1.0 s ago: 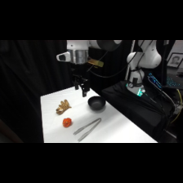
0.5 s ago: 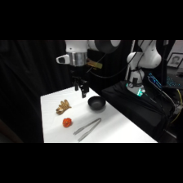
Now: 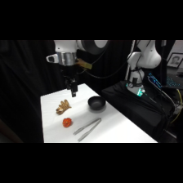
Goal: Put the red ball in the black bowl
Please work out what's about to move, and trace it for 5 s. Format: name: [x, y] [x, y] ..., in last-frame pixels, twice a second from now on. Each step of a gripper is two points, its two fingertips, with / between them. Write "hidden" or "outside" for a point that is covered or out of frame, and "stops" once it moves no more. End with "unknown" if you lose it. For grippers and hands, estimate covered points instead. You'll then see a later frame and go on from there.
red ball: [67, 122] [67, 122] [67, 122] [67, 122] [67, 122] [67, 122] [67, 122] [67, 123] [67, 122] [67, 116] [67, 110]
gripper: [69, 89]/[74, 96] [63, 94]/[66, 101] [61, 101]/[64, 109] [61, 107]/[64, 115] [62, 112]/[65, 120] [63, 115]/[66, 123] [65, 117]/[67, 125] [67, 120]/[68, 124] [67, 122]/[67, 123] [64, 119]/[65, 120] [64, 111]/[64, 112]

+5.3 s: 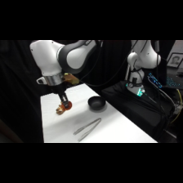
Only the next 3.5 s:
red ball: [67, 106] [76, 99] [85, 96] [91, 95] [95, 96] [96, 99] [96, 102] [96, 104]
gripper: [67, 106]/[67, 107] [76, 100]/[77, 100] [85, 97]/[85, 97] [91, 94]/[92, 95] [95, 95]/[95, 96] [95, 98]/[95, 99] [95, 99]/[96, 101] [93, 96]/[97, 101]

